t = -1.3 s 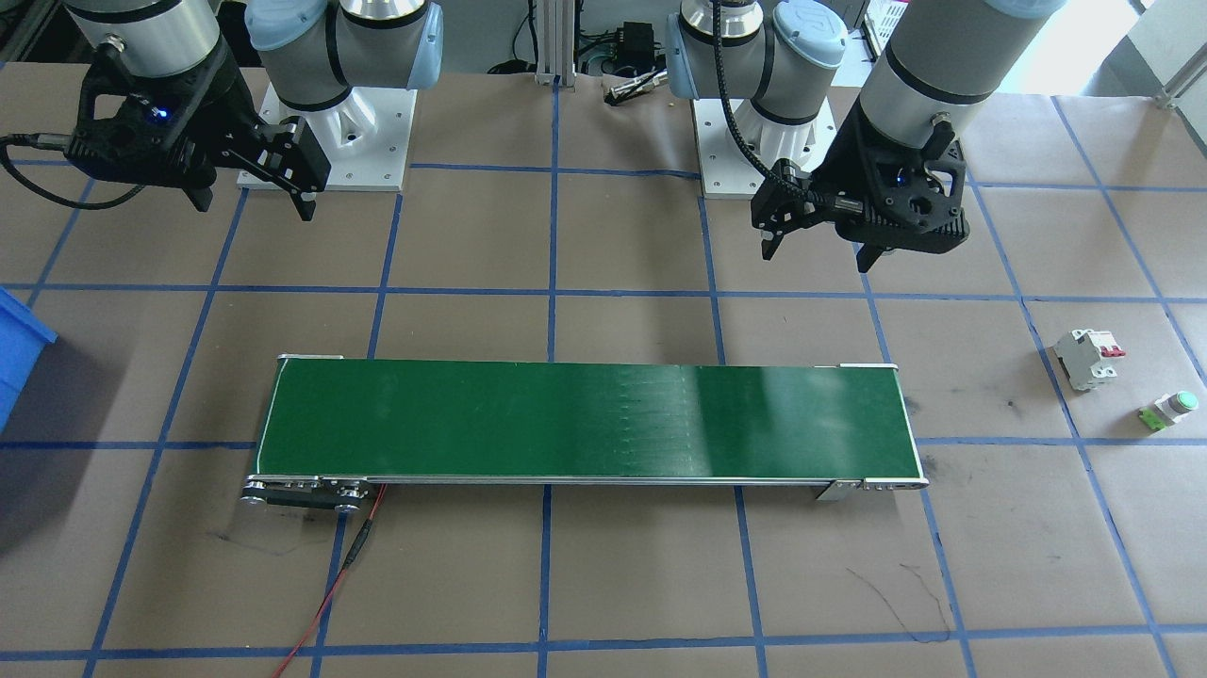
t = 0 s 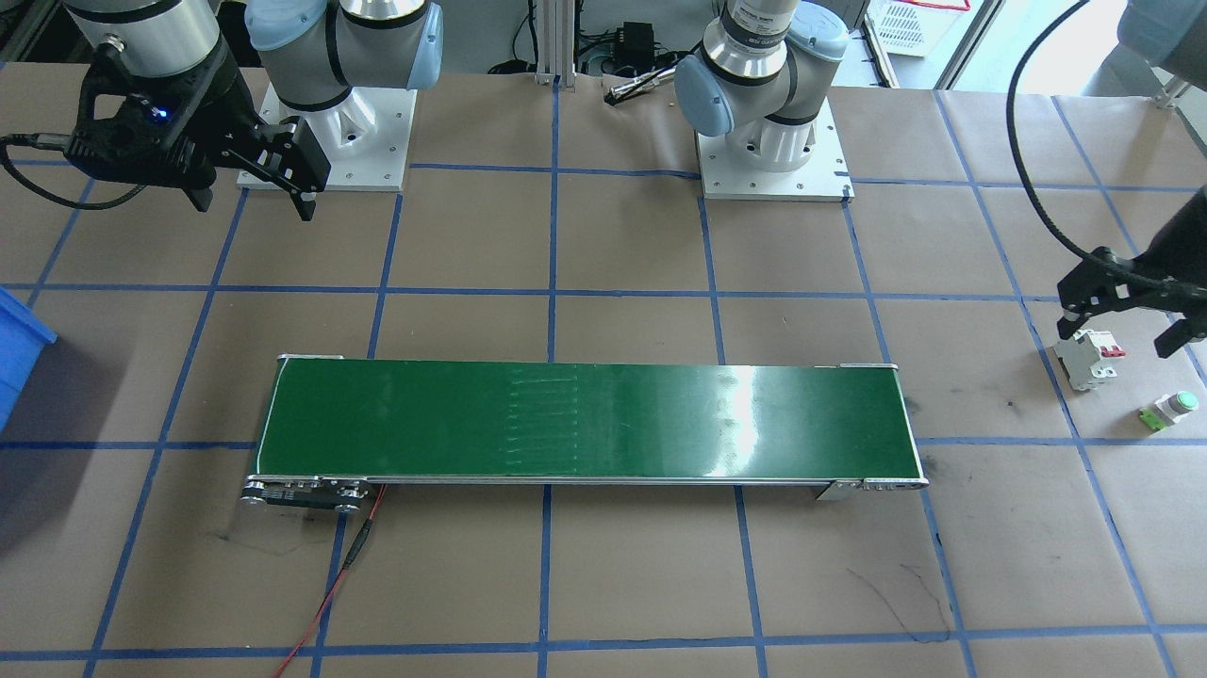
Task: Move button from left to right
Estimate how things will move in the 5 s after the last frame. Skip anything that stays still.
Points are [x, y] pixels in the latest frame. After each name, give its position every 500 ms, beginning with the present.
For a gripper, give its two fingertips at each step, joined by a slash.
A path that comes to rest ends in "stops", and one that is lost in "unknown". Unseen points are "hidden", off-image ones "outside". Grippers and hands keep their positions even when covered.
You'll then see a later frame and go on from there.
right gripper: [1066, 337]/[1064, 305] outside outside outside [1178, 381]/[1191, 358] [1168, 382]/[1181, 361] [1158, 383]/[1171, 364] [1157, 393]/[1163, 372] [1170, 415]/[1158, 391] [1177, 428]/[1154, 401] outside

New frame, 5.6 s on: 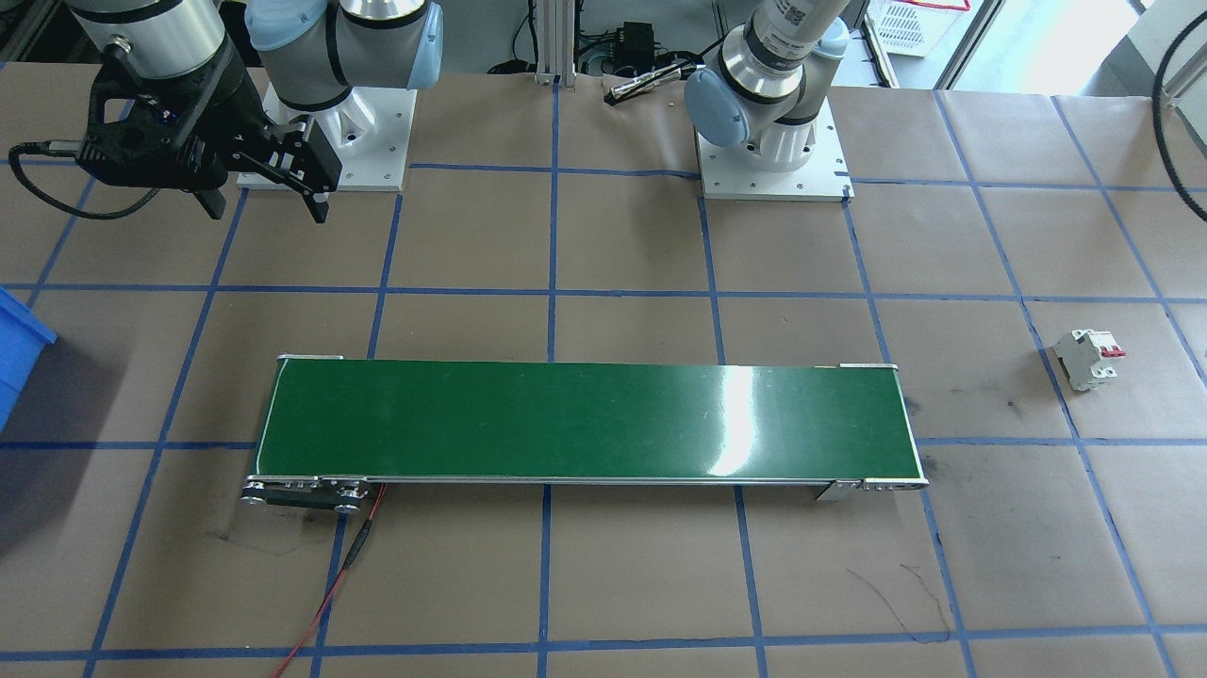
green push button with white body: hidden hidden [878, 423] [863, 422] [837, 421] [811, 420] [776, 420] [725, 420] [654, 419] [594, 418] [548, 417]
left gripper: [321, 220]/[334, 190] [321, 225]/[334, 194] [321, 227]/[334, 196] [322, 226]/[335, 195] [321, 225]/[334, 194] [320, 225]/[333, 193] [318, 226]/[331, 194] [322, 244]/[335, 212] [361, 340]/[370, 311] [392, 400]/[400, 372] [414, 410]/[422, 381]
right gripper: outside outside [874, 430]/[865, 401] [864, 416]/[855, 388] [852, 380]/[845, 350] [841, 343]/[834, 312] [834, 317]/[828, 285] [835, 310]/[830, 278] [835, 303]/[830, 271] stops

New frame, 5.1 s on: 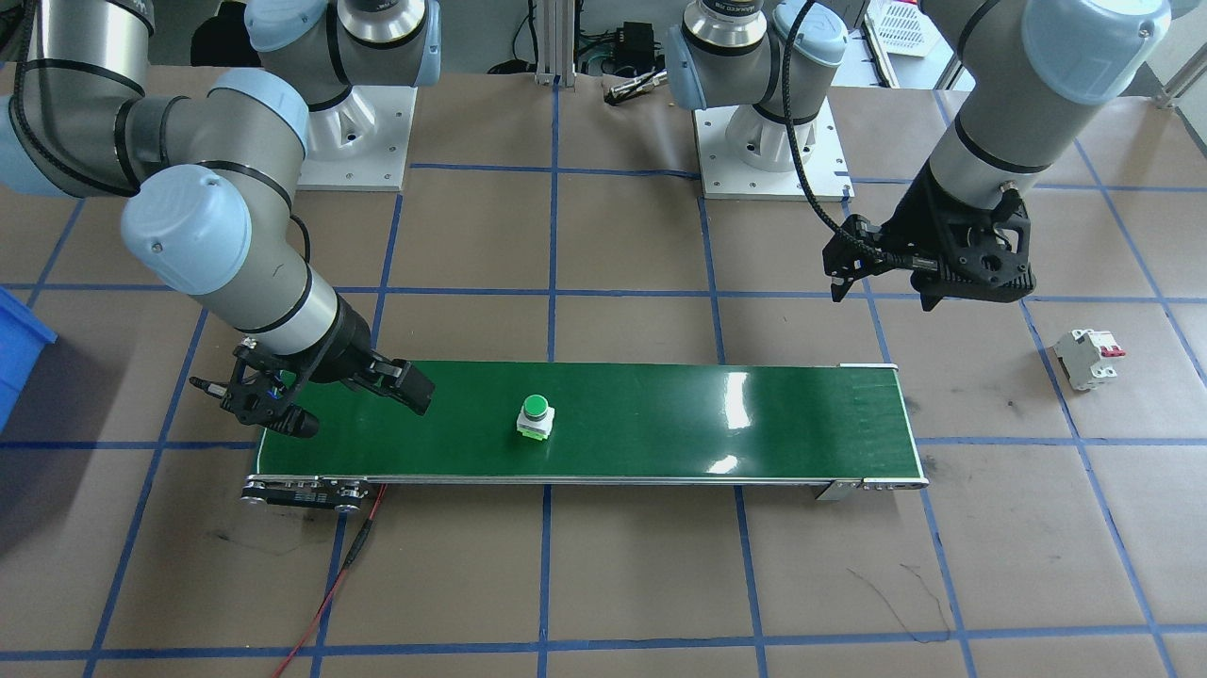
green push button with white body: [536, 416] [495, 416] [454, 416] [398, 417] [307, 410] [200, 394] hidden hidden hidden hidden hidden
left gripper: [421, 412]/[428, 384] [444, 417]/[451, 392] [463, 422]/[471, 399] [405, 426]/[416, 400] [313, 421]/[326, 392] [207, 405]/[221, 373] outside outside outside outside outside
right gripper: [835, 299]/[830, 267] [835, 299]/[830, 267] [835, 300]/[830, 267] [831, 302]/[825, 270] [829, 303]/[823, 271] [834, 300]/[828, 269] [845, 291]/[840, 261] [848, 284]/[842, 253] stops

